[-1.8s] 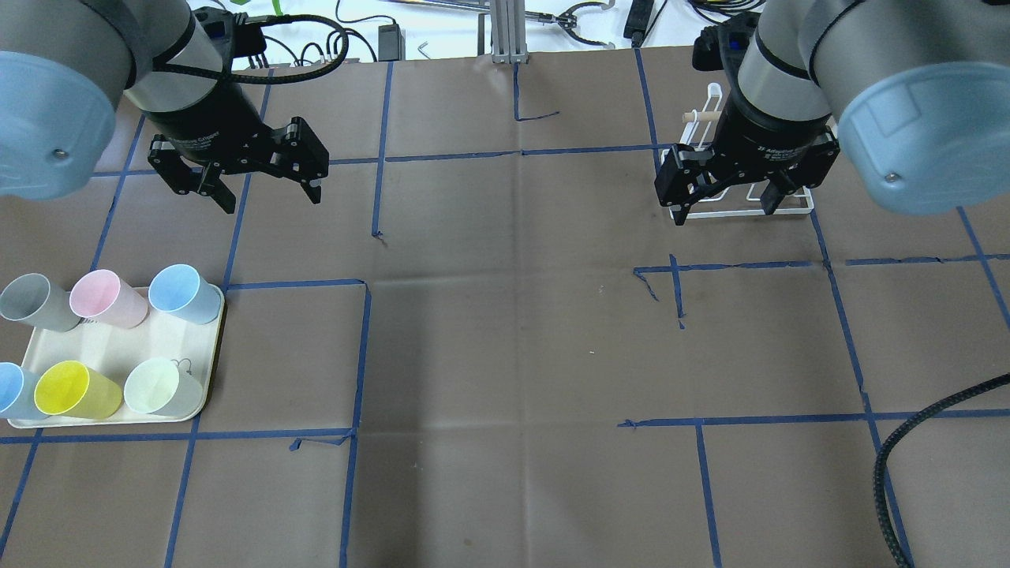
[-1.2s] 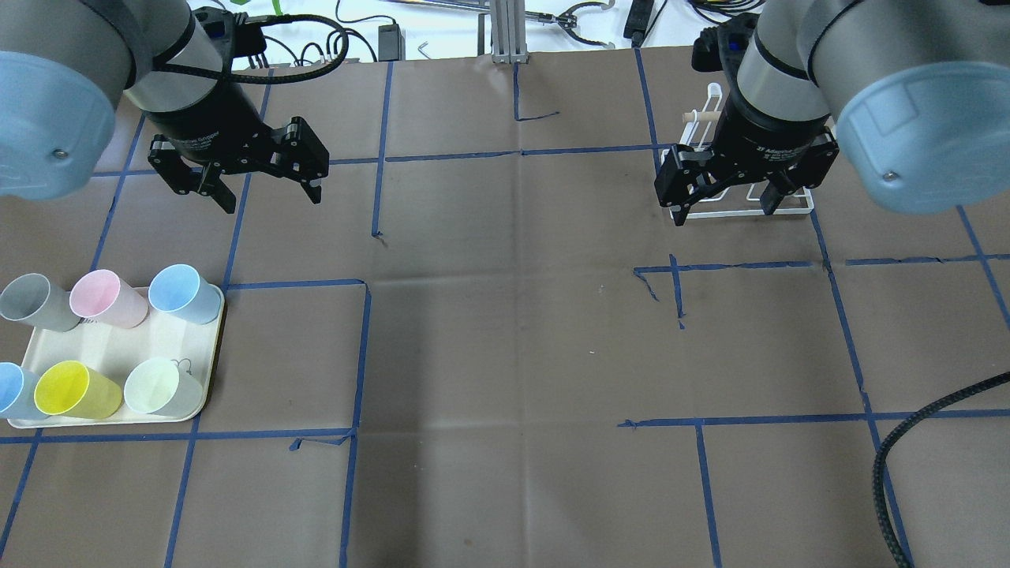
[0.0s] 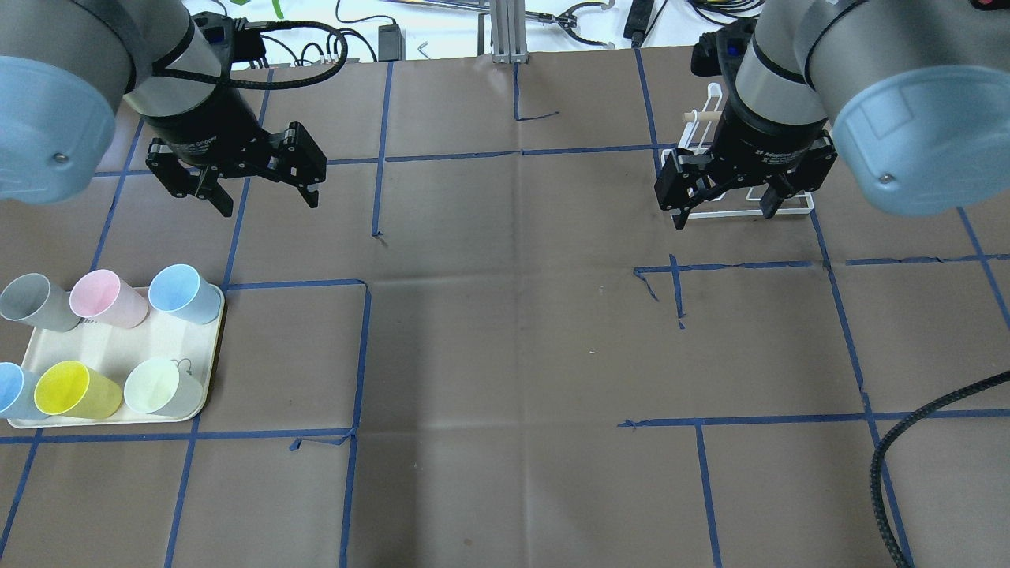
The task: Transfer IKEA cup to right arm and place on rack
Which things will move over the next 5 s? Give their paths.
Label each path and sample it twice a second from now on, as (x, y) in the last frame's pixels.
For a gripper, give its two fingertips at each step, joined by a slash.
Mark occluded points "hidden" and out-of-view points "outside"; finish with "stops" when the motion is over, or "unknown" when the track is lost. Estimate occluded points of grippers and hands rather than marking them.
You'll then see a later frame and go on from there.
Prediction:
light blue cup: (185, 293) (185, 293) (185, 293) (185, 293) (185, 293) (185, 293) (185, 293) (183, 298) (180, 305) (166, 294) (170, 236)
robot's left gripper: (234, 210)/(311, 201) (209, 210)/(287, 201) (147, 235)/(222, 229) (98, 242)/(169, 239) (125, 247)/(189, 245) (149, 276)/(210, 273) (163, 297)/(220, 293) (171, 306)/(226, 302) (183, 304)/(209, 302) (184, 289)/(186, 289) (142, 240)/(144, 240)

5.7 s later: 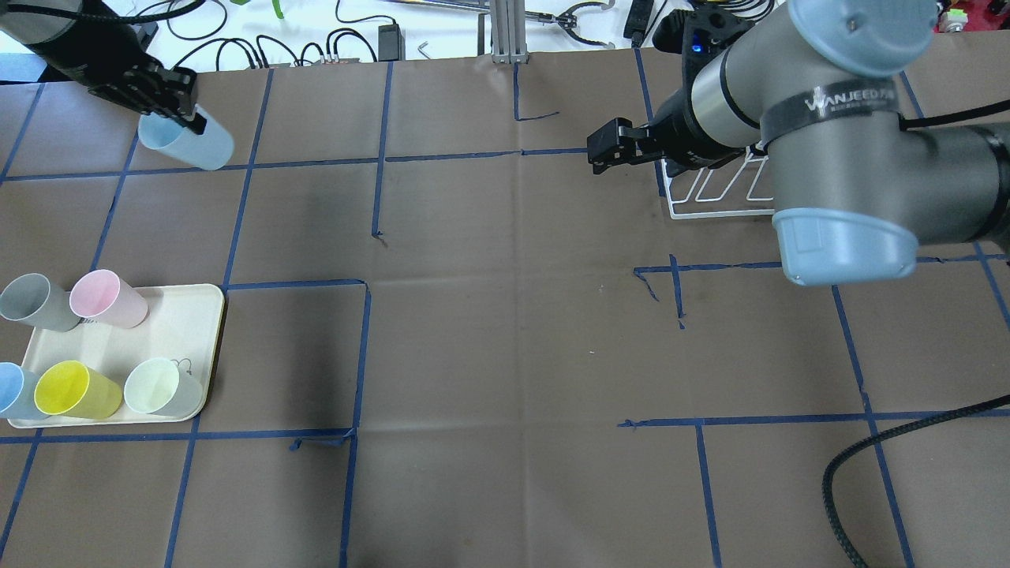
light blue cup: (186, 139) (306, 83) (394, 65) (438, 86) (477, 125) (497, 143) stops
robot's left gripper: (200, 127)/(201, 127) (322, 63)/(323, 62) (393, 60)/(394, 60) (434, 91)/(435, 91) (478, 137)/(479, 138) (494, 153)/(495, 153) stops
robot's right gripper: (597, 167)/(665, 171) (561, 138)/(617, 168) (567, 120)/(596, 179) (587, 144)/(588, 211) (590, 147)/(584, 216) (588, 142)/(582, 213) (571, 126)/(568, 199) (542, 110)/(544, 182) (528, 85)/(531, 158) (514, 81)/(519, 153) (509, 87)/(514, 159)

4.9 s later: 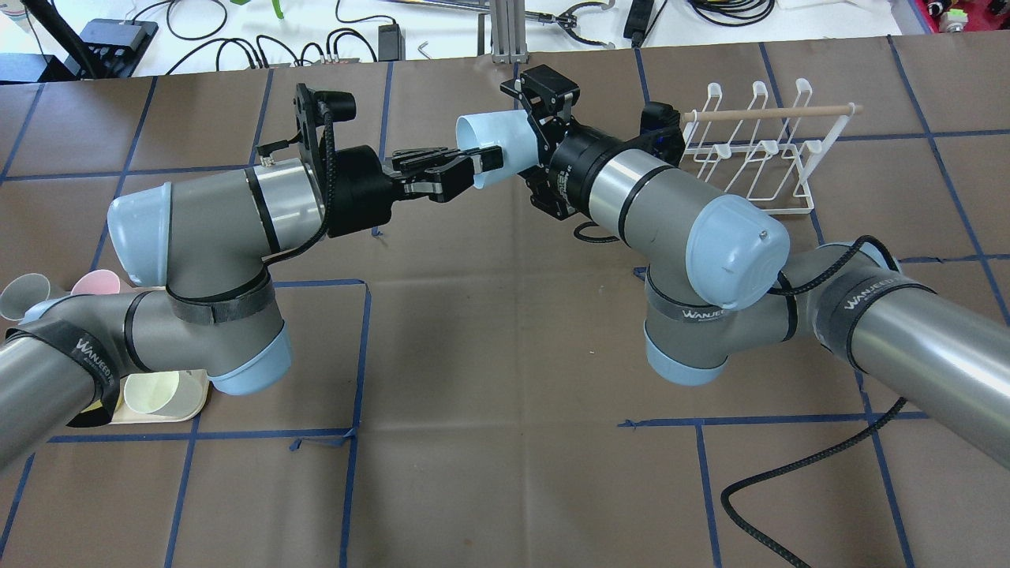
light blue cup: (503, 145) (501, 144) (499, 144) (514, 126) (530, 108) (605, 53) (663, 31) (690, 39) (712, 50) (719, 59) (717, 68)
robot's left gripper: (500, 155)/(501, 155) (500, 155)/(500, 155) (499, 154)/(501, 154) (476, 147)/(507, 153) (431, 135)/(467, 134) (358, 115)/(394, 101) (307, 104)/(354, 73) (277, 137)/(342, 111) (239, 163)/(314, 157) (200, 186)/(275, 191) (90, 268)/(166, 270)
robot's right gripper: (509, 87)/(515, 158) (506, 95)/(511, 152) (502, 100)/(507, 148) (502, 99)/(507, 147) (527, 70)/(531, 118) outside/(620, 45) outside/(689, 6) outside (704, 18)/(744, 21) (700, 31)/(739, 33) (698, 38)/(736, 40)

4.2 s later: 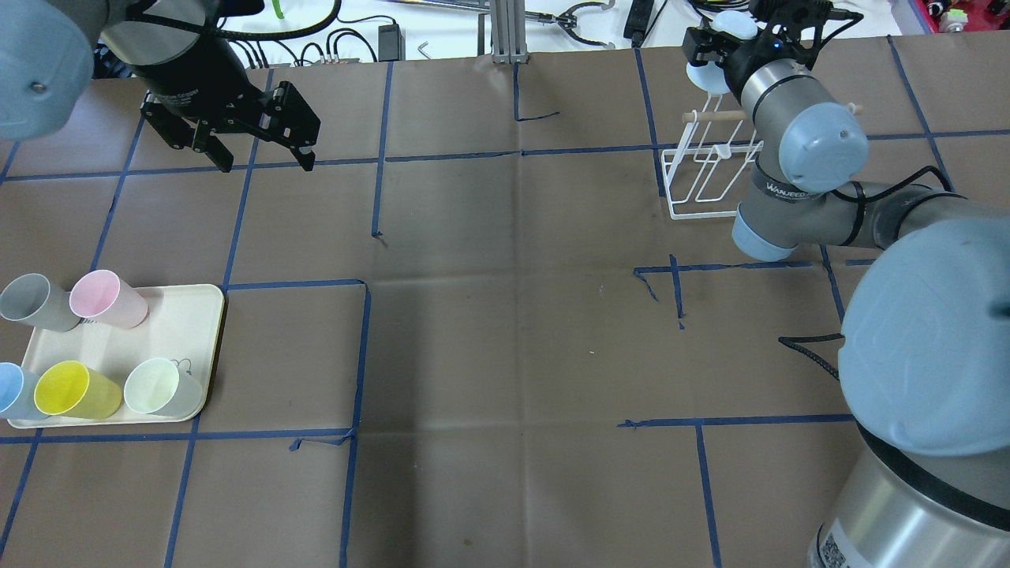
light blue cup: (720, 54) (718, 63) (717, 72) (713, 85) (708, 104) stops
off-white cup: (163, 388) (163, 388) (163, 388) (163, 388) (163, 388) (162, 389) (161, 390) (125, 359) (72, 276) (81, 148) (239, 55)
robot's left gripper: (232, 167)/(307, 166) (153, 208)/(231, 213) (73, 302)/(148, 303) (82, 354)/(150, 354) (125, 386)/(187, 385) (148, 394)/(206, 392) (159, 393)/(196, 392) (159, 370)/(161, 370) (71, 276)/(73, 276) (94, 145)/(96, 145) (241, 44)/(242, 44)
robot's right gripper: (703, 23)/(742, 25) (700, 33)/(738, 35) (698, 42)/(737, 43) (699, 46)/(757, 49) (701, 34)/(760, 38) outside outside (647, 0)/(701, 33) (614, 33)/(642, 88) (628, 49)/(631, 120) (631, 63)/(630, 134)

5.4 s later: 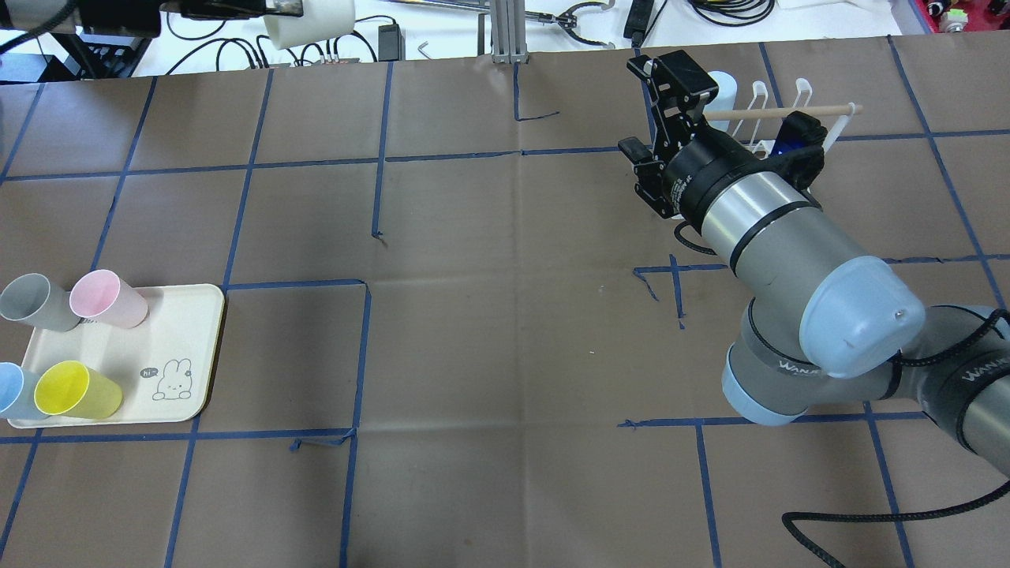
off-white cup: (311, 14) (386, 50) (438, 89) (461, 112) stops
robot's left gripper: (306, 7)/(307, 7) (396, 57)/(397, 57) (448, 102)/(449, 103) (460, 125)/(461, 126) (461, 126)/(462, 127) (461, 126)/(462, 127) (461, 126)/(462, 127) (461, 126)/(462, 127) (461, 126)/(462, 127) (461, 126)/(462, 127) (446, 120)/(469, 129)
robot's right gripper: (635, 64)/(625, 138) (632, 71)/(622, 144) (616, 83)/(609, 156) (569, 85)/(568, 160) (534, 84)/(533, 160) (504, 75)/(506, 151) (475, 59)/(481, 136) (469, 64)/(475, 140) (466, 69)/(473, 140) (464, 79)/(469, 134) (464, 80)/(469, 134)

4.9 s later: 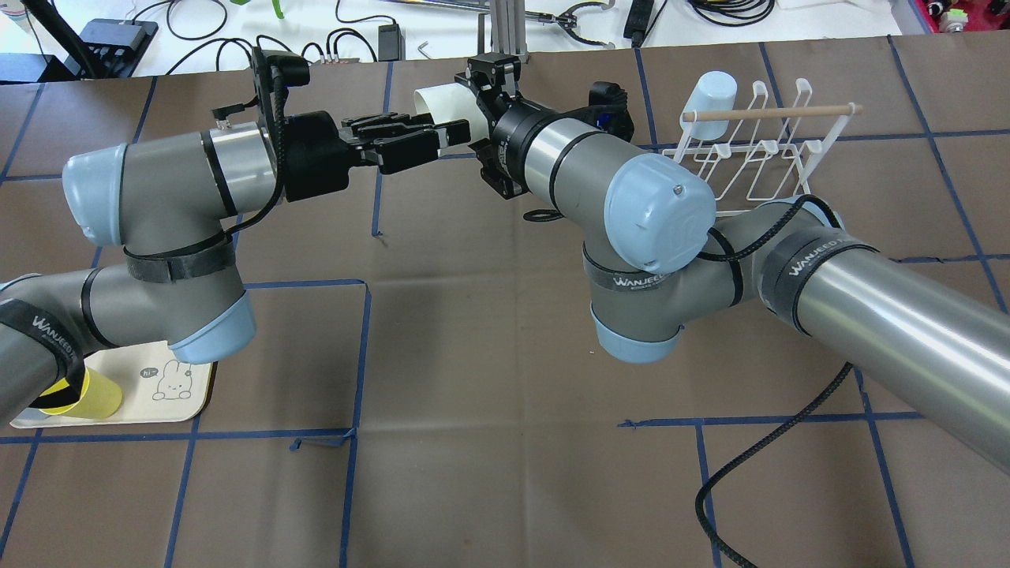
off-white cup: (459, 115) (477, 106) (521, 84) (624, 44) (737, 14) (802, 5) (815, 21) (823, 41) (824, 57) (817, 74) (806, 98)
robot's left gripper: (449, 120)/(468, 129) (420, 114)/(452, 122) (339, 95)/(370, 91) (300, 84)/(340, 61) (294, 103)/(352, 76) (226, 141)/(303, 119) (194, 177)/(278, 167) (214, 192)/(293, 183) (223, 186)/(301, 176) stops
robot's right gripper: (464, 80)/(469, 134) (464, 78)/(470, 132) (513, 50)/(523, 102) outside/(643, 44) outside outside outside (804, 25)/(846, 31) (806, 38)/(847, 43) (799, 54)/(840, 59) (795, 56)/(849, 62)

